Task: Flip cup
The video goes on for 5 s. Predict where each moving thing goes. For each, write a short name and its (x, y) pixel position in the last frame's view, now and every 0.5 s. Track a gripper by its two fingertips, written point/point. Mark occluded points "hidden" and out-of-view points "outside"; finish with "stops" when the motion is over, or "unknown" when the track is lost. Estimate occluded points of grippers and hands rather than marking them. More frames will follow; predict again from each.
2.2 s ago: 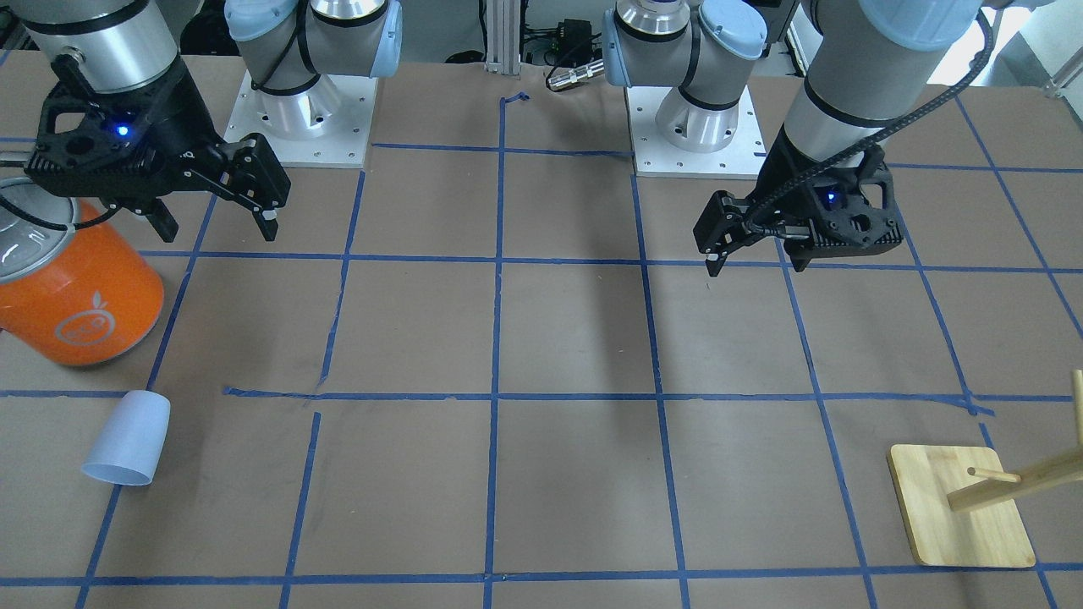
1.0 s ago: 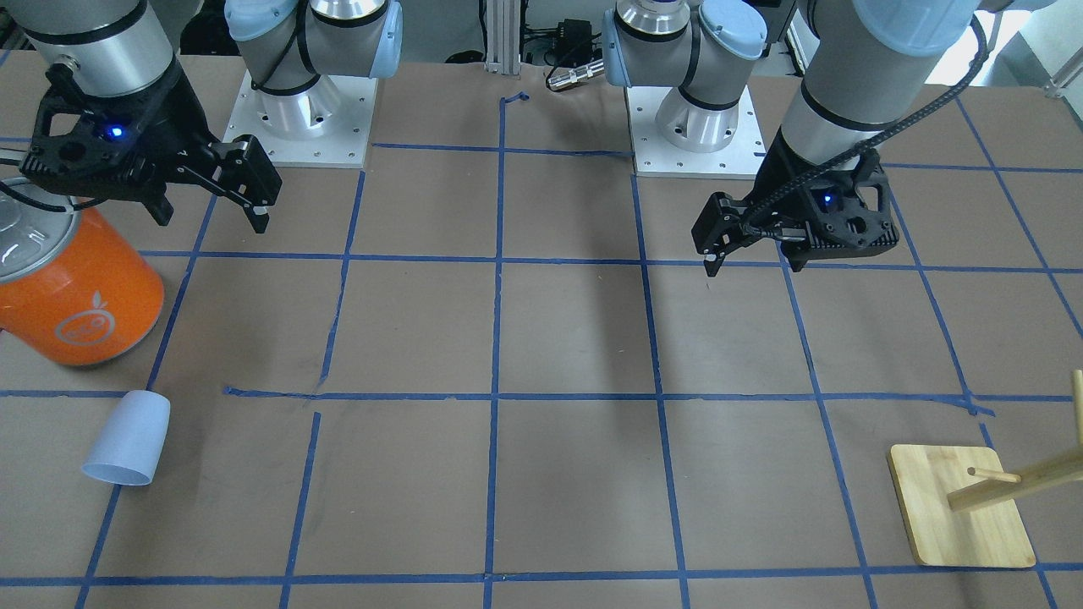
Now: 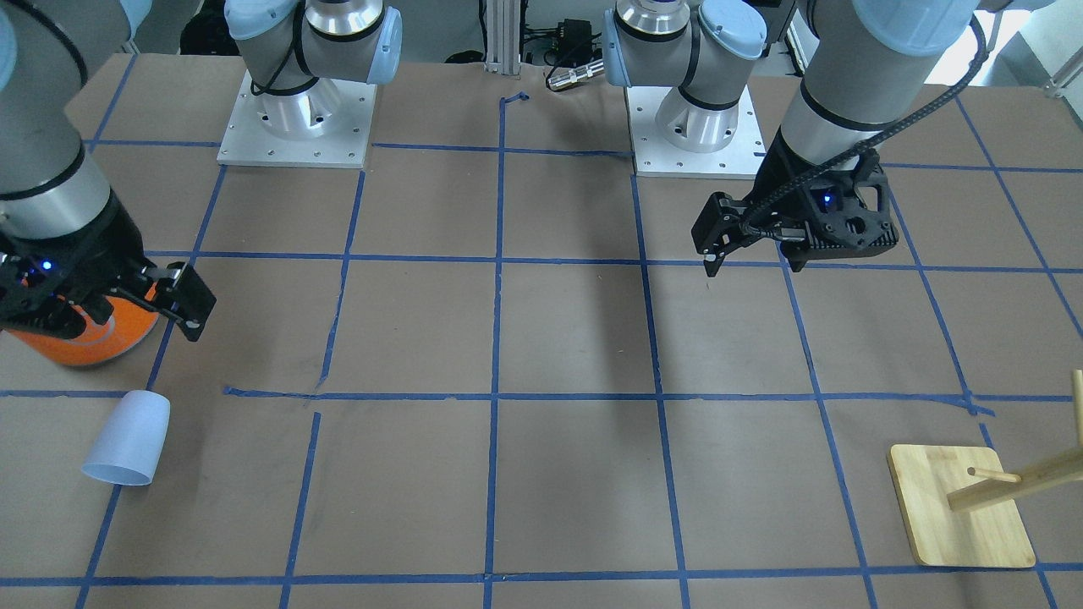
light blue cup: (129, 438) (129, 438) (129, 438) (129, 438) (129, 437) (129, 436) (130, 436) (131, 437) (133, 435) (135, 424) (267, 415)
robot's left gripper: (789, 265)/(713, 271) (788, 266)/(712, 271) (786, 267)/(710, 273) (782, 266)/(707, 271) (782, 266)/(707, 271) (783, 268)/(708, 274) (786, 268)/(711, 273) (789, 262)/(713, 268) (794, 251)/(715, 254) (795, 243)/(716, 246) (792, 242)/(714, 245)
robot's right gripper: (191, 342)/(108, 326) (165, 427)/(89, 408) (134, 455)/(59, 438) (147, 463)/(75, 449) (153, 471)/(77, 467) (145, 469)/(72, 467) (148, 467)/(77, 463) (151, 466)/(83, 456) (156, 462)/(93, 453) (180, 442)/(117, 443) (336, 419)/(273, 444)

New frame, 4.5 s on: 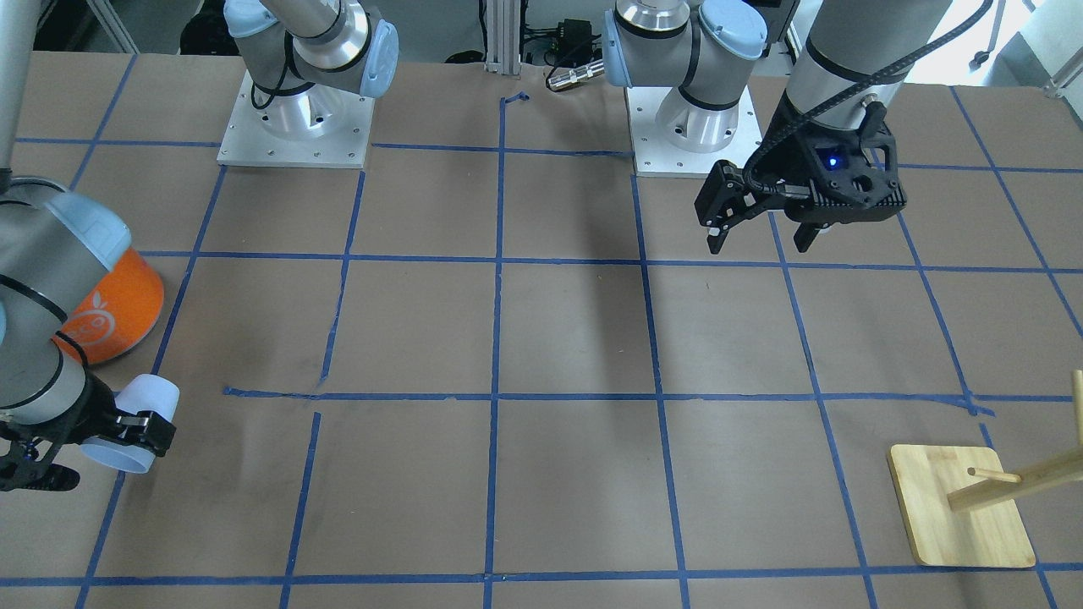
light blue cup: (135, 423) (277, 414) (424, 398) (483, 380) (505, 384) (526, 388) (536, 393) (542, 398) (543, 398) (543, 396) (543, 387)
robot's left gripper: (795, 242)/(716, 246) (792, 242)/(714, 245) (793, 246)/(715, 249) (792, 247)/(714, 250) (791, 250)/(714, 254) (789, 253)/(713, 256) (787, 255)/(711, 258) (787, 256)/(711, 258) (786, 257)/(710, 260) (770, 271)/(698, 273) (714, 301)/(649, 298)
robot's right gripper: (187, 441)/(123, 443) (349, 416)/(287, 443) (475, 371)/(437, 415) (534, 371)/(522, 419) (552, 362)/(551, 409) (553, 364)/(556, 411) (551, 366)/(556, 413) (545, 369)/(548, 423) (493, 344)/(475, 403) (385, 289)/(326, 339) (318, 261)/(233, 287)

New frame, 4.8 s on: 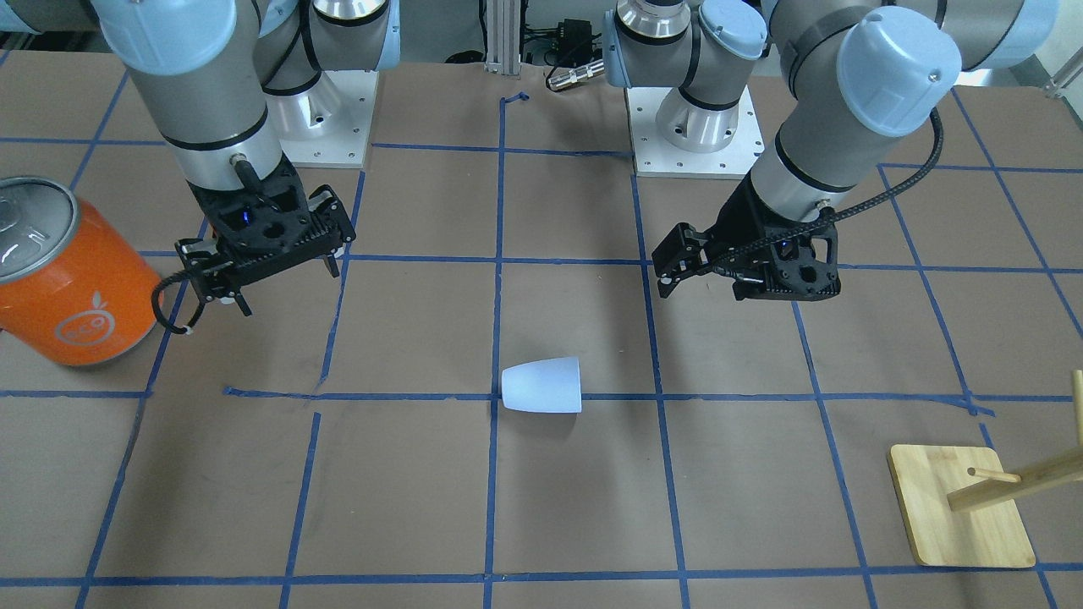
light blue cup: (543, 387) (543, 387) (543, 387) (543, 387) (545, 388) (557, 392) (570, 396) (596, 405) (714, 446) (774, 472) (774, 472)
robot's left gripper: (735, 290)/(667, 289) (677, 323)/(616, 318) (634, 364)/(579, 357) (607, 384)/(554, 378) (589, 383)/(538, 379) (567, 382)/(536, 381) (562, 395)/(555, 396) (596, 409)/(592, 409) (689, 442)/(685, 443) (762, 472)/(757, 472) (750, 478)/(746, 478)
robot's right gripper: (336, 276)/(259, 313) (305, 240)/(213, 246) (308, 213)/(219, 208) (302, 201)/(210, 205) (297, 199)/(204, 200) (286, 200)/(195, 197) stops

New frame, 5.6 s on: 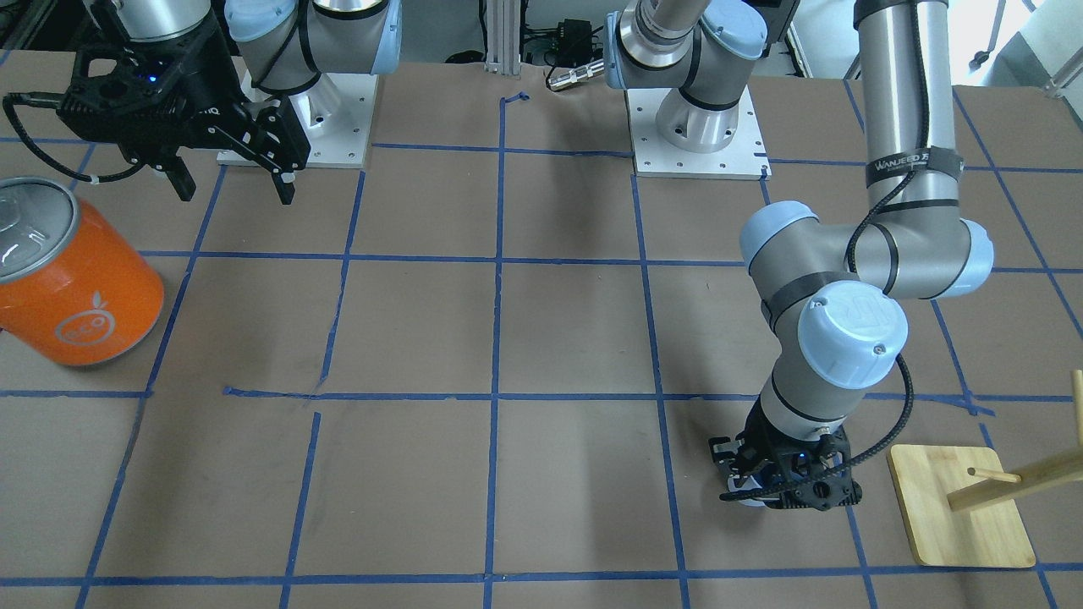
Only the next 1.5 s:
robot's left gripper: (775, 469)/(736, 472) (813, 392)/(736, 399) (825, 297)/(744, 304) (815, 235)/(734, 240)

